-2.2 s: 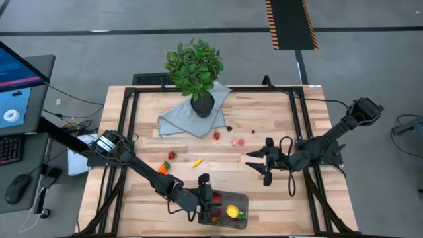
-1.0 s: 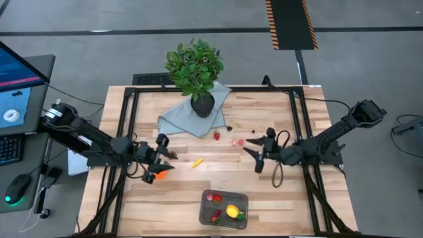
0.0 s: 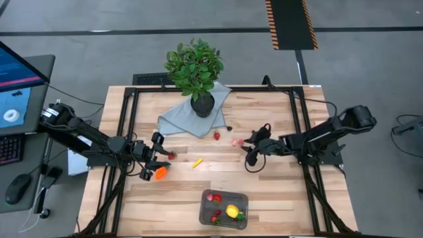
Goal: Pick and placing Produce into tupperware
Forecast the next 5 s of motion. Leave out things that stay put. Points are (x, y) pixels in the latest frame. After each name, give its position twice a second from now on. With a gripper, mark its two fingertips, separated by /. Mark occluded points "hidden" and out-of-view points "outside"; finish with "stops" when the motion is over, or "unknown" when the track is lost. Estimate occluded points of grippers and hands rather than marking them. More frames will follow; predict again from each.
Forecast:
pink toy fruit: (241, 142) (239, 141) (238, 140) (237, 138) (237, 137) (235, 138) (229, 141) (225, 159) (225, 187) (220, 206) (220, 207)
robot's right gripper: (241, 147)/(244, 141) (239, 147)/(243, 141) (239, 143)/(242, 137) (238, 142)/(241, 136) (236, 141)/(238, 135) (235, 139)/(237, 136) (228, 143)/(229, 139) (223, 162)/(223, 157) (226, 191)/(225, 185) (220, 213)/(219, 207) (219, 212)/(219, 202)

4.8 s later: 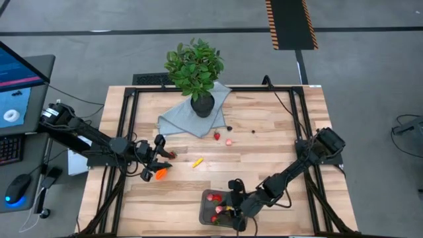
pink toy fruit: (219, 209) (222, 203) (225, 197) stops
red strawberry: (172, 155) (172, 155) (172, 155) (172, 155) (172, 155) (172, 155) (172, 155) (173, 156) (184, 157) (196, 168) (206, 188)
robot's left gripper: (175, 158)/(173, 165) (177, 154)/(175, 160) (178, 140)/(180, 147) (168, 142)/(174, 150) (168, 149)/(173, 157) (169, 151)/(174, 159) (172, 152)/(175, 157) (173, 153)/(176, 157) (185, 154)/(187, 158) (198, 165)/(199, 169) (206, 183)/(206, 189)
robot's right gripper: (220, 213)/(219, 206) (217, 210)/(216, 199) (221, 191)/(219, 179) (224, 177)/(223, 164) (226, 176)/(225, 164) (227, 177)/(225, 165) (227, 177)/(226, 165) (227, 177)/(226, 165) (226, 172)/(226, 160) (225, 164)/(225, 152) (225, 162)/(225, 151)

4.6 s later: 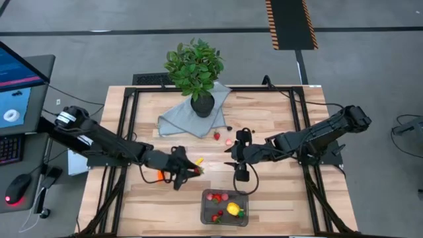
red strawberry: (198, 171) (208, 193) (215, 204) (217, 208) stops
robot's left gripper: (200, 169)/(200, 174) (211, 189)/(211, 195) (217, 201)/(216, 208) (219, 194)/(218, 207) (214, 184)/(212, 199) (187, 161)/(183, 176) (173, 144)/(172, 157) (172, 138)/(173, 150) stops
robot's right gripper: (225, 163)/(225, 152) (225, 161)/(225, 150) (225, 161)/(225, 150) (227, 159)/(227, 148) (225, 155)/(225, 144) (237, 137)/(236, 127) (248, 112)/(253, 106) (252, 116)/(259, 112) (250, 125)/(257, 121) (251, 126)/(259, 122) (249, 134)/(257, 131)

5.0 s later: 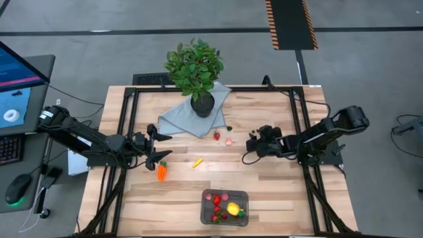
small dark blueberry: (253, 132) (253, 132) (253, 132) (252, 131) (247, 133) (238, 142) (234, 157) (234, 177) (233, 196) hidden hidden
robot's right gripper: (249, 134)/(257, 131) (250, 134)/(258, 131) (251, 132)/(258, 130) (253, 131)/(255, 130) (245, 131)/(247, 130) (237, 138)/(238, 136) (229, 164)/(229, 161) (226, 191)/(226, 188) (232, 204)/(232, 201) (233, 205)/(233, 201) (232, 205)/(232, 196)

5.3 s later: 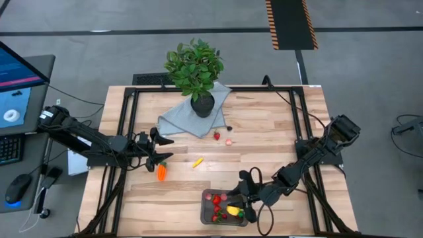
robot's left gripper: (174, 142)/(173, 153) (174, 142)/(173, 154) (174, 143)/(174, 154) (175, 142)/(174, 153) (175, 142)/(175, 153) (177, 142)/(179, 152) (185, 146)/(187, 157) (191, 148)/(194, 159) (196, 149)/(200, 160) (193, 150)/(197, 160) (192, 153)/(196, 163)
robot's right gripper: (228, 204)/(227, 195) (220, 189)/(220, 181) (219, 187)/(219, 178) (225, 182)/(224, 172) (234, 169)/(233, 160) (251, 192)/(244, 183) (252, 163)/(248, 154) (261, 163)/(257, 154) stops

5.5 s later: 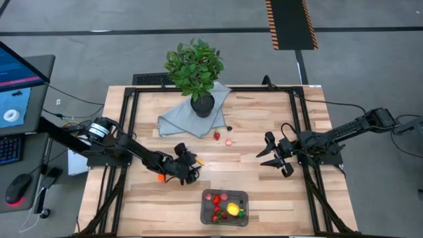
thin yellow toy vegetable: (198, 161) (200, 160) (202, 160) (211, 178) (218, 203) (222, 200) (221, 201) (219, 203) stops
robot's left gripper: (196, 156)/(200, 166) (198, 162)/(199, 166) (202, 161)/(202, 162) (211, 178)/(211, 180) (217, 202)/(217, 203) (221, 199)/(221, 201) (221, 189)/(222, 198) (202, 165)/(207, 173) (174, 165)/(180, 172) (164, 158)/(170, 163) (162, 161)/(170, 172)

